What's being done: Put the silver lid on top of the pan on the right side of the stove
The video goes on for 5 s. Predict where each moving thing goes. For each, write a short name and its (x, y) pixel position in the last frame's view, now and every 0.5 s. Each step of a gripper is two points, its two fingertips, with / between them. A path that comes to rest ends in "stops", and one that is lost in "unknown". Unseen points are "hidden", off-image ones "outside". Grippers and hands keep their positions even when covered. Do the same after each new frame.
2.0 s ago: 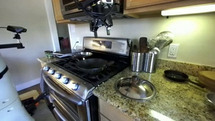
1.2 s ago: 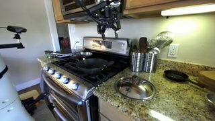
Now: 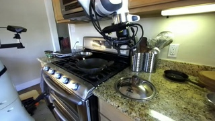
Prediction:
silver lid: (135, 88) (135, 88) (135, 88) (135, 88) (135, 88) (135, 88) (135, 88) (136, 85) (137, 81) (138, 77) (134, 70)
gripper: (134, 55)/(121, 55) (136, 64)/(123, 64) (139, 72)/(127, 71) (145, 76)/(132, 74) (146, 78)/(133, 75) (144, 78)/(132, 74) (142, 81)/(130, 77) (139, 82)/(133, 80) (139, 81)/(133, 80) (141, 73)/(135, 72) (139, 63)/(133, 62)

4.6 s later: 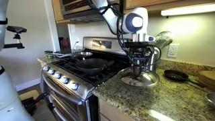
silver lid: (138, 77) (133, 68) (128, 60) (119, 56) (108, 56) (100, 57) (95, 61) (93, 63) stops
gripper: (141, 71)/(135, 70) (139, 61)/(132, 61) (133, 53)/(126, 53) (122, 48)/(116, 49) (111, 50)/(105, 50) (103, 50)/(98, 51) (98, 56)/(93, 56) (95, 58)/(90, 58) (94, 56)/(89, 57) (95, 54)/(90, 55) (101, 48)/(91, 50)

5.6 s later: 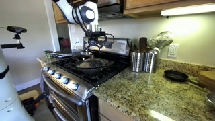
gripper: (100, 53)/(89, 54) (97, 56)/(87, 57) (95, 57)/(88, 58) (95, 57)/(90, 58) (95, 57)/(90, 57) (95, 56)/(90, 57) (95, 56)/(90, 56) (96, 56)/(89, 56) stops

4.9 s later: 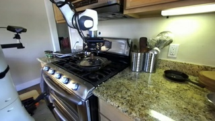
gripper: (97, 55)/(88, 55) (96, 56)/(88, 57) (93, 56)/(90, 56) (93, 54)/(88, 55) (95, 53)/(86, 54) (95, 54)/(85, 55) (95, 55)/(87, 56) (95, 56)/(90, 56) (95, 55)/(90, 56) (94, 52)/(89, 53) (93, 52)/(89, 52)

